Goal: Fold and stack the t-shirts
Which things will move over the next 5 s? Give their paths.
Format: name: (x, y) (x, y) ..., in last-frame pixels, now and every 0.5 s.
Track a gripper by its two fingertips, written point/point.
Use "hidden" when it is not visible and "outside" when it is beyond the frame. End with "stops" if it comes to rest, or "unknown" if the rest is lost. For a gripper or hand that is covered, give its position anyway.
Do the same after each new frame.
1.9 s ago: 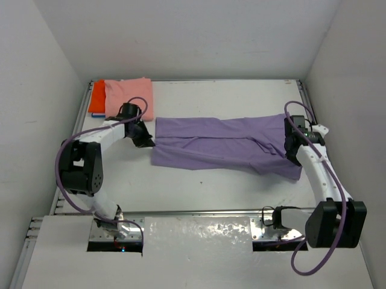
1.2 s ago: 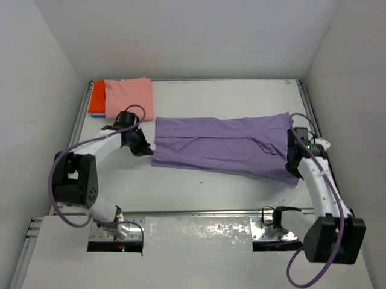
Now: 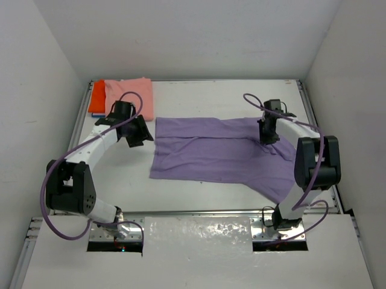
robot's left gripper: (144, 144)/(153, 139) (144, 146)/(152, 141) (145, 144)/(153, 140) (145, 143)/(153, 139) (145, 143)/(154, 139) (146, 141)/(154, 137) (147, 137)/(155, 133) (147, 137)/(155, 133) (153, 124)/(161, 121) (165, 117)/(172, 114) (167, 112)/(174, 109)
robot's right gripper: (263, 144)/(266, 144) (262, 144)/(265, 143) (263, 149)/(266, 148) (264, 149)/(266, 149) (265, 149)/(265, 149) (263, 146)/(263, 146) (259, 147)/(260, 147) (255, 149)/(260, 149) (273, 144)/(282, 146) (275, 151)/(283, 154) (281, 150)/(289, 153)

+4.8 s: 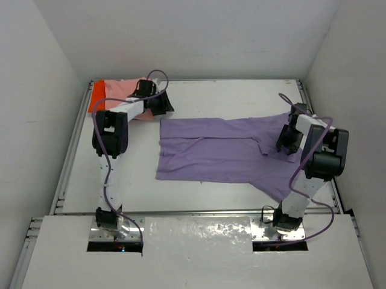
robot's left gripper: (166, 113)/(174, 110) (164, 111)/(172, 109) (172, 111)/(179, 110) (173, 119)/(180, 118) (169, 114)/(176, 113) (169, 110)/(176, 109) (161, 116)/(170, 114) (154, 159)/(164, 157) (158, 166)/(168, 165) (159, 164)/(168, 163) (161, 164)/(170, 163)
robot's right gripper: (280, 151)/(289, 154) (280, 144)/(288, 146) (274, 123)/(281, 126) (276, 122)/(283, 124) (282, 121)/(289, 123) (282, 120)/(290, 123) (285, 136)/(295, 141) (283, 182)/(293, 189) (287, 194)/(295, 202) (288, 200)/(292, 209) (287, 203)/(291, 214)

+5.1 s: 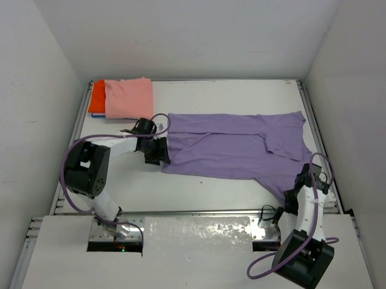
robot's left gripper: (161, 164)/(170, 163) (163, 164)/(168, 163) (163, 164)/(169, 163) (165, 165)/(166, 165) (163, 157)/(164, 156) (161, 162)/(162, 161) (156, 177)/(160, 175) (155, 180)/(165, 175) (160, 184)/(169, 178) (170, 182)/(171, 181) (163, 181)/(164, 180)
robot's right gripper: (288, 203)/(292, 213) (293, 201)/(295, 205) (293, 196)/(296, 205) (295, 199)/(295, 199) (305, 196)/(306, 196) (311, 188)/(311, 188) (306, 197)/(306, 198) (305, 200)/(305, 200) (305, 200)/(305, 200) (305, 199)/(306, 199) (310, 197)/(310, 197)

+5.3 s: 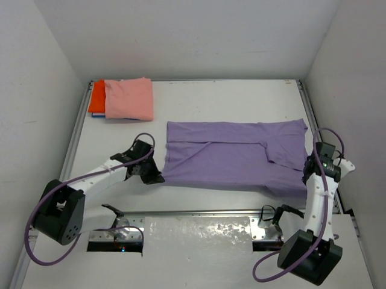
purple t-shirt: (242, 157) (246, 149) (248, 148) (247, 147) stops
robot's left gripper: (163, 181)/(164, 180) (165, 152)/(166, 151) (169, 145)/(170, 144) (167, 145)/(168, 144) (160, 138)/(171, 132) (154, 158)/(165, 154) (159, 139)/(170, 135) (162, 164)/(172, 160) (168, 160)/(169, 160) (164, 160)/(165, 160) (163, 158)/(164, 157)
robot's right gripper: (315, 190)/(315, 191) (320, 169)/(320, 169) (317, 157)/(317, 157) (311, 150)/(312, 150) (305, 141)/(313, 145) (297, 161)/(309, 167) (292, 162)/(304, 168) (290, 166)/(302, 173) (290, 169)/(302, 175) (297, 173)/(309, 179) (299, 170)/(310, 177)

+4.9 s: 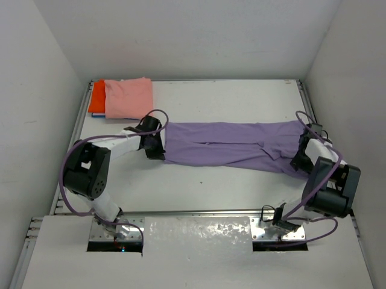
robot's left gripper: (163, 158)/(164, 158) (162, 159)/(163, 158) (162, 159)/(163, 159) (161, 161)/(163, 161) (159, 156)/(168, 154) (168, 141)/(175, 140) (172, 138)/(175, 138) (166, 137)/(178, 134) (166, 136)/(176, 134) (164, 135)/(175, 133) (162, 135)/(173, 133)
robot's right gripper: (299, 171)/(309, 177) (299, 176)/(308, 182) (307, 177)/(307, 177) (311, 175)/(311, 175) (310, 170)/(315, 173) (298, 160)/(306, 165) (287, 153)/(295, 157) (286, 155)/(290, 157) (289, 149)/(289, 149) (285, 151)/(291, 154) (283, 157)/(285, 157)

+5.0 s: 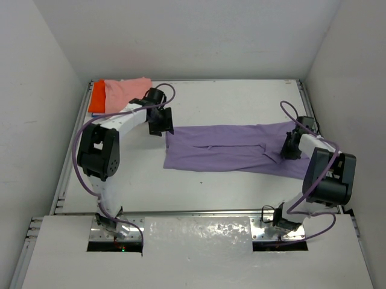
robot's right gripper: (283, 156)/(286, 157) (286, 145)/(286, 145) (281, 140)/(290, 143) (275, 155)/(283, 159) (273, 152)/(280, 156) (274, 142)/(277, 144) (274, 136)/(282, 139) (285, 138)/(294, 143) (290, 148)/(297, 153) (298, 151)/(303, 156) (300, 151)/(302, 153)

